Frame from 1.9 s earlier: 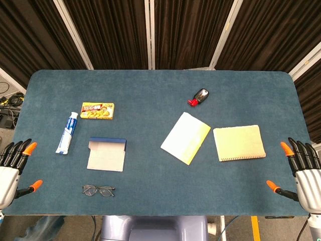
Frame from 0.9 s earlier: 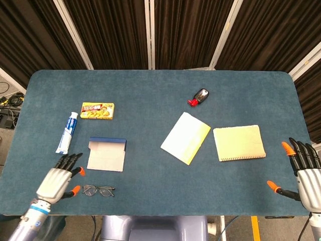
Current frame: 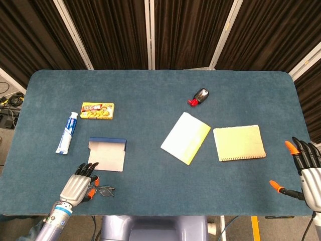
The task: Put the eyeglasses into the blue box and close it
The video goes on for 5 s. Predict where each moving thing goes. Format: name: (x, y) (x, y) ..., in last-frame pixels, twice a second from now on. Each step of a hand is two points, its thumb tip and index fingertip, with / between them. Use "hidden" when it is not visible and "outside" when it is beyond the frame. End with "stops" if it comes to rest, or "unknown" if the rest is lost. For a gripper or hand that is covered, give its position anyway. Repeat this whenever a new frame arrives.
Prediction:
thin-framed eyeglasses: (99, 191) (99, 191) (98, 191) (99, 176) (103, 158) (104, 148) (105, 148) (106, 148) (106, 148) (108, 146) (109, 145)
left robot hand: (94, 189)/(97, 185) (97, 189)/(99, 186) (97, 190)/(98, 188) (100, 177)/(101, 175) (104, 159)/(105, 158) (104, 149)/(105, 148) (102, 149)/(105, 127) (103, 151)/(108, 123) (106, 150)/(113, 124) (110, 146)/(116, 120) (109, 144)/(115, 117)
right robot hand: (270, 181)/(285, 142) (269, 181)/(285, 142) (269, 182)/(284, 142) (268, 182)/(281, 142) (266, 180)/(279, 141) (265, 179)/(277, 141) (265, 179)/(277, 141) (266, 179)/(279, 141) stops

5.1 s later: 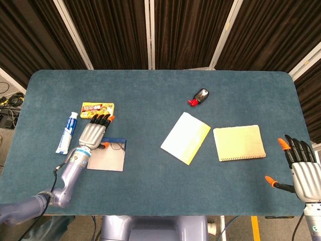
thin-framed eyeglasses: (109, 145) (109, 145) (109, 145) (109, 145) (109, 145) (109, 145) (109, 144) (110, 141) (110, 142) (109, 149) (105, 159)
blue eyeglasses box: (107, 154) (107, 154) (107, 154) (107, 154) (107, 154) (107, 154) (107, 153) (107, 147) (108, 145) (108, 149) (104, 157)
left robot hand: (108, 143)/(114, 116) (100, 152)/(107, 124) (99, 170)/(108, 146) (104, 171)/(113, 151) (105, 171)/(113, 151) (105, 171)/(113, 151) (106, 169)/(112, 152) (105, 162)/(112, 150) (106, 155)/(111, 146) (103, 156)/(105, 154) (95, 162)/(97, 161)

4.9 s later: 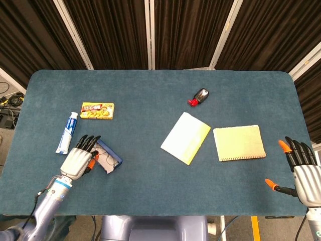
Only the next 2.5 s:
thin-framed eyeglasses: (106, 156) (103, 169) hidden hidden hidden hidden
blue eyeglasses box: (104, 155) (103, 168) (105, 169) stops
left robot hand: (94, 160)/(97, 159) (95, 170)/(98, 168) (101, 166)/(104, 164) (101, 170)/(110, 143) (99, 176)/(111, 150) (99, 175)/(108, 161)

